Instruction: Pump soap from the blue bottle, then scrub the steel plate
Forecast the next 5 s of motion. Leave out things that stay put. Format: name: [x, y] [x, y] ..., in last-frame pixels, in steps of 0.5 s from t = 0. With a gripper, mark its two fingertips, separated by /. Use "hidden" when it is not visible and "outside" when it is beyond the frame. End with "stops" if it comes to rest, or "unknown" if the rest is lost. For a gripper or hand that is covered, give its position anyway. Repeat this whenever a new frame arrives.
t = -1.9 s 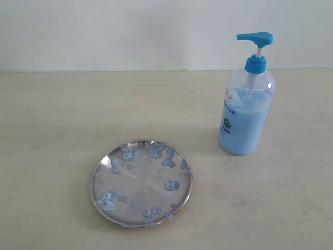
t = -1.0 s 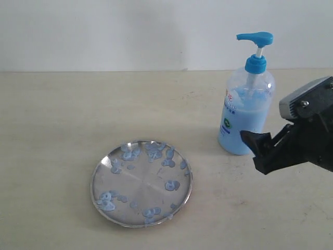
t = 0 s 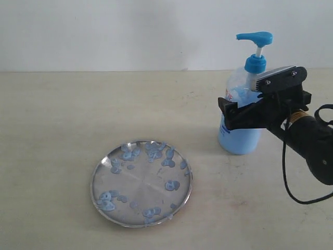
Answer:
blue soap pump bottle: [247, 103] [245, 93] [210, 105] [202, 109] [200, 110] [201, 110] [201, 110] [202, 110] [203, 111] [205, 110] [206, 109]
robot's left gripper: outside outside outside outside outside [154, 7]/[155, 8] [202, 40]/[204, 41] [210, 24]/[211, 25] [208, 48]/[209, 49] [208, 55]/[209, 56] [212, 61]/[213, 62]
robot's right gripper: [221, 100]/[263, 86] [223, 97]/[253, 87] [187, 119]/[208, 99] [183, 129]/[200, 103] [184, 131]/[200, 104] [185, 133]/[200, 106] [186, 136]/[202, 109] [188, 138]/[203, 111] [189, 139]/[204, 112] [190, 140]/[205, 113] [191, 141]/[206, 114]

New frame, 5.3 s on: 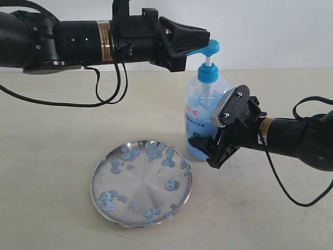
blue soap pump bottle: [207, 109] [210, 108] [213, 104] [215, 101] stops
robot's left gripper: [207, 38]/[208, 39] outside [43, 26]/[46, 27] outside outside outside outside outside outside outside [147, 167]/[148, 168]
robot's right gripper: [191, 140]/[207, 115] [193, 137]/[212, 115] [197, 144]/[225, 120] [232, 124]/[270, 103] [307, 64]/[307, 64] [307, 166]/[307, 166] [298, 184]/[298, 184] outside outside outside outside

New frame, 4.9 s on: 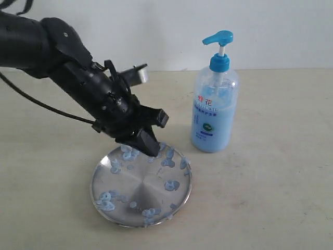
robot's left gripper: [150, 147]/[152, 147] [118, 156]/[119, 157] [128, 155]/[129, 156] [140, 148]/[141, 149] [134, 147]/[135, 148] [161, 161]/[162, 162] [151, 154]/[152, 155] outside outside outside outside

